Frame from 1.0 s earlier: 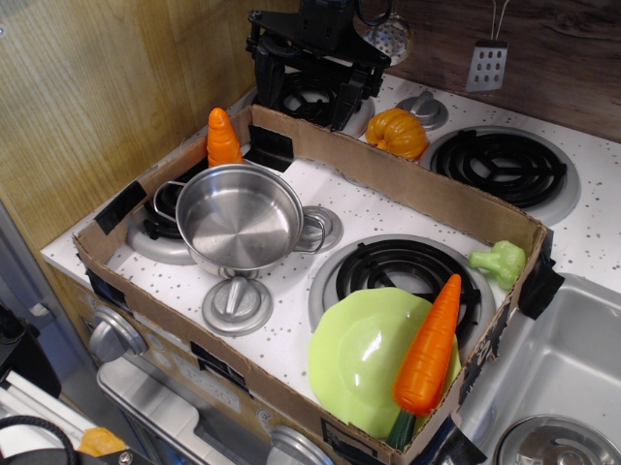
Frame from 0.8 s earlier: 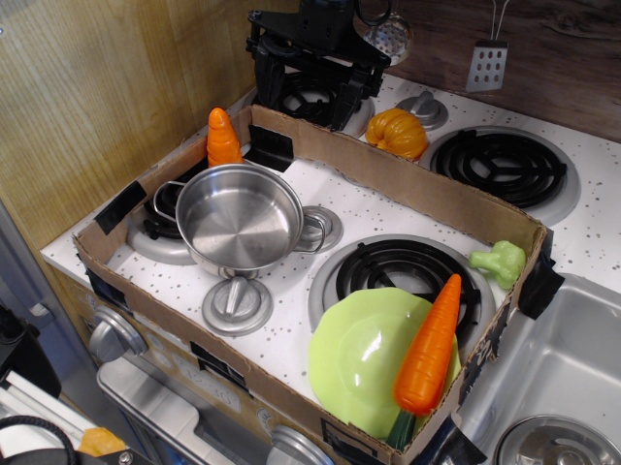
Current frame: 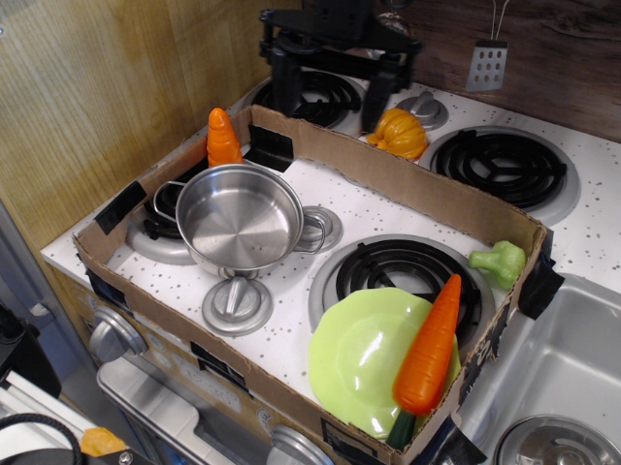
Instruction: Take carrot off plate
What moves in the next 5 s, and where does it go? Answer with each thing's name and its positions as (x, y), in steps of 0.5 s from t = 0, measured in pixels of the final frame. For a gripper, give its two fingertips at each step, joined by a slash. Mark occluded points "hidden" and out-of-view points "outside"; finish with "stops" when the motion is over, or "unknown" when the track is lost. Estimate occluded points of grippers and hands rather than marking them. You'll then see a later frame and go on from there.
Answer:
orange toy carrot with green stem: (427, 360) (427, 360) (427, 360) (425, 360) (418, 359) (404, 359) (396, 358) (397, 320) (371, 239) (346, 218) (332, 250)
black robot gripper: (285, 114)/(368, 133) (319, 196)/(410, 213) (367, 281)/(464, 301) (369, 313)/(465, 329) (360, 340)/(456, 357) (362, 372)/(440, 381) (361, 379)/(429, 382) (362, 328)/(429, 332) (341, 244)/(401, 259) (324, 216)/(368, 243) (311, 243)/(354, 275)

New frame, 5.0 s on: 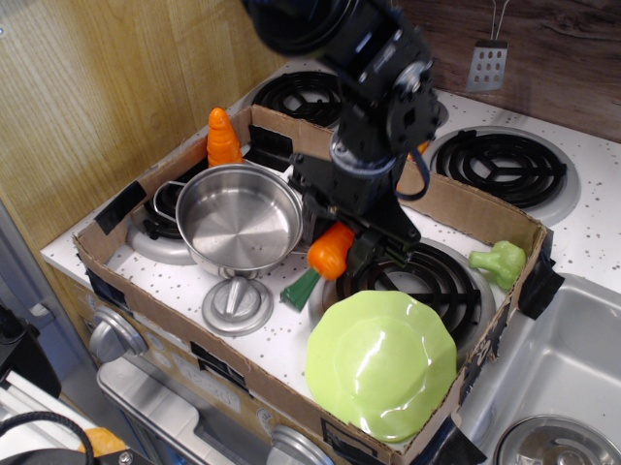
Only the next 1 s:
orange toy carrot with green stem: (332, 250) (337, 240) (345, 221)
black robot gripper: (311, 243)/(354, 275) (314, 238)/(361, 268) (311, 233)/(379, 267)

